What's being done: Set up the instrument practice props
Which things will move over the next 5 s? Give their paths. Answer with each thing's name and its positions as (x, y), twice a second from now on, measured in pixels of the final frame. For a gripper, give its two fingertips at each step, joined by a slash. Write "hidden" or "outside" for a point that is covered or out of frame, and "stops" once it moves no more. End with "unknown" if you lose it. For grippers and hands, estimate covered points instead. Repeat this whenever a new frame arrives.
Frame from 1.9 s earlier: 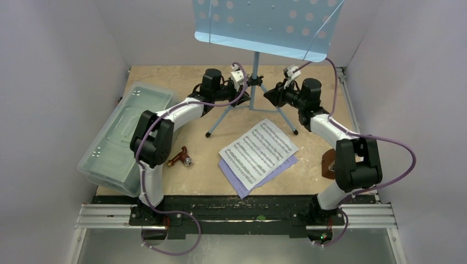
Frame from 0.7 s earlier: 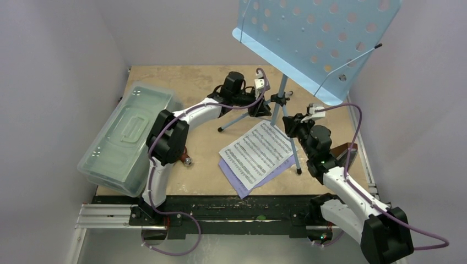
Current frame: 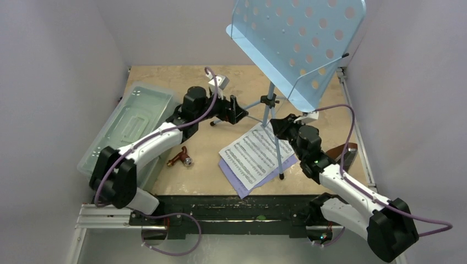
light blue music stand: (287, 69) (280, 70) (279, 70) (279, 70) (279, 70) (279, 70) (279, 70) (278, 69) stops
robot's left gripper: (234, 106)/(248, 113) (248, 137)/(262, 144) (263, 133)/(274, 136) (269, 130)/(277, 132) (271, 131)/(276, 133) stops
robot's right gripper: (272, 120)/(274, 121) (268, 119)/(283, 120) (275, 111)/(288, 106) (278, 106)/(285, 99) (274, 106)/(279, 99) (271, 107)/(276, 100) (271, 104)/(274, 100) (270, 98)/(271, 98) (268, 99)/(268, 99) (273, 89)/(282, 94) (278, 108)/(290, 97)

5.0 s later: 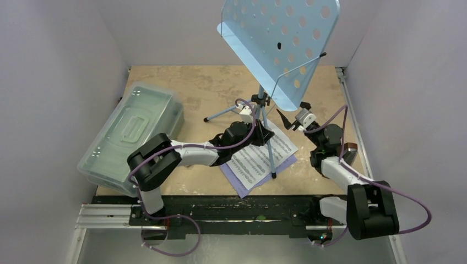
robot's left gripper: (272, 133)/(274, 133) (272, 133)/(274, 134) (272, 133)/(274, 134) (271, 132)/(273, 132) (270, 131)/(272, 132) (269, 131)/(271, 132) (268, 132)/(271, 132) (254, 126)/(264, 129) (216, 102)/(233, 105) (227, 105)/(241, 114) (238, 104)/(245, 109)
robot's right gripper: (277, 108)/(288, 97) (269, 106)/(275, 94) (265, 103)/(268, 97) (266, 99)/(267, 97) (264, 100)/(265, 98) (264, 99)/(265, 99) (264, 92)/(272, 97) (267, 104)/(281, 107) (258, 132)/(272, 130) (258, 133)/(266, 132) (263, 134)/(266, 133)

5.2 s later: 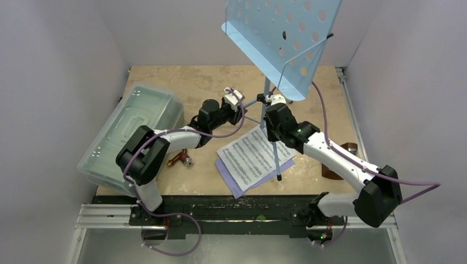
light blue music stand: (277, 61) (282, 55) (293, 54) (307, 53) (307, 53) (306, 53) (305, 52) (294, 50) (279, 46) stops
robot's left gripper: (243, 106)/(247, 110) (245, 110)/(248, 113) (246, 113)/(249, 115) (245, 115)/(245, 115) (242, 112)/(248, 114) (246, 86)/(262, 95) (264, 85)/(274, 94) (259, 95)/(261, 97) (245, 98)/(256, 103) (225, 112)/(239, 113) (212, 156)/(224, 152)
robot's right gripper: (270, 132)/(272, 132) (281, 127)/(284, 126) (286, 120)/(290, 119) (298, 108)/(302, 108) (295, 108)/(302, 109) (280, 107)/(301, 108) (288, 101)/(298, 102) (290, 98)/(294, 98) (279, 105)/(297, 105) (274, 121)/(296, 120) (251, 151)/(263, 149)

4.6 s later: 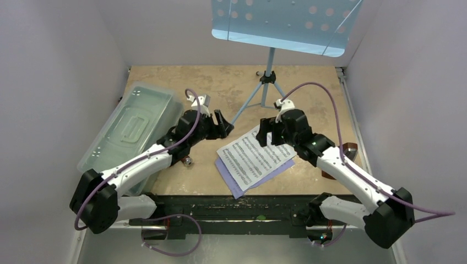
white sheet music: (256, 155) (256, 155) (256, 154) (255, 151) (254, 146) (250, 144) (246, 141) (246, 131) (249, 126) (267, 113) (243, 125)
robot's left gripper: (220, 127)/(233, 126) (214, 158)/(223, 154) (218, 153)/(223, 151) (223, 141)/(224, 141) (224, 129)/(224, 129) (226, 123)/(226, 123) (223, 124)/(223, 124) (220, 126)/(220, 126) (221, 129)/(221, 128) (204, 145)/(214, 135) (217, 119)/(229, 127)
robot's right gripper: (258, 136)/(277, 132) (251, 153)/(262, 151) (252, 157)/(261, 156) (249, 155)/(263, 153) (250, 145)/(261, 155) (256, 156)/(262, 170) (252, 145)/(254, 159) (254, 135)/(255, 142) (255, 137)/(255, 137) (270, 121)/(270, 120) (254, 142)/(254, 142)

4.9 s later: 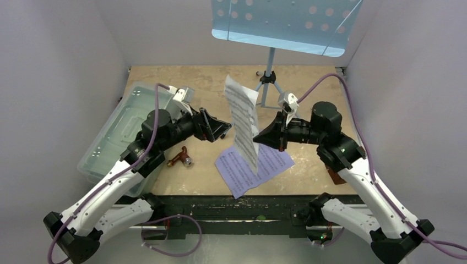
white sheet music: (244, 123) (239, 138) (230, 131) (225, 112) (246, 73) (271, 27) (278, 14) (275, 11) (273, 10) stops
robot's left gripper: (217, 119)/(230, 124) (204, 117)/(216, 130) (222, 132)/(222, 133) (213, 110)/(213, 111) (221, 89)/(222, 93) (198, 52)/(219, 51) (202, 27)/(214, 23) (226, 11)/(235, 12) (231, 5)/(236, 4) outside (236, 3)/(237, 3)
robot's right gripper: (254, 138)/(254, 138) (267, 157)/(267, 156) (266, 152)/(266, 148) (260, 132)/(261, 118) (259, 108)/(259, 107) (285, 27)/(285, 27) (294, 2)/(294, 2) (290, 0)/(290, 0) outside stops

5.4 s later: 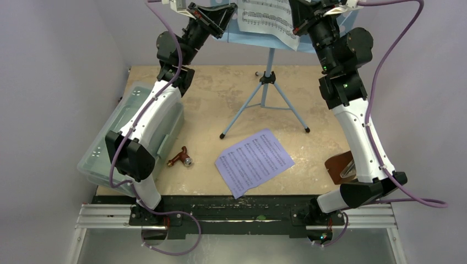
white sheet music: (270, 9) (258, 9) (249, 9) (245, 9) stops
robot's left gripper: (235, 4)/(236, 5) (236, 6)/(236, 6) (236, 6)/(236, 6) (236, 7)/(236, 7) (232, 10)/(239, 14) (206, 23)/(221, 27) (208, 103)/(222, 104) (234, 152)/(247, 154) (238, 161)/(252, 163) stops
robot's right gripper: outside outside outside outside outside (262, 6)/(281, 1) (259, 87)/(274, 79) (258, 155)/(276, 155) (281, 150)/(299, 159) (272, 146)/(288, 156) (257, 150)/(268, 159)

